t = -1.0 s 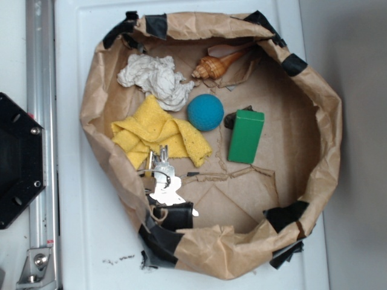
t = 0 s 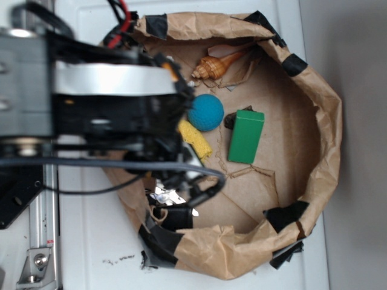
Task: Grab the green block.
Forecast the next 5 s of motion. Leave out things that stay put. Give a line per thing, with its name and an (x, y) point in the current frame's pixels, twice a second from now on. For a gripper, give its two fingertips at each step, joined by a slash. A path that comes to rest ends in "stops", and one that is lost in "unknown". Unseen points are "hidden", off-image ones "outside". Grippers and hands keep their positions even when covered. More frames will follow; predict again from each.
green block: (246, 137) hidden hidden hidden (273, 133) (271, 137) (270, 136) (268, 135) (262, 133) (249, 126) (233, 125)
black robot gripper: (169, 69)/(190, 158) (210, 80)/(225, 158) (251, 91)/(259, 158) (264, 95)/(264, 155) (269, 103)/(265, 145) (247, 83)/(236, 153) (266, 90)/(248, 150) (274, 96)/(256, 148) (272, 110)/(265, 145) (265, 108)/(262, 138) (260, 100)/(253, 133)

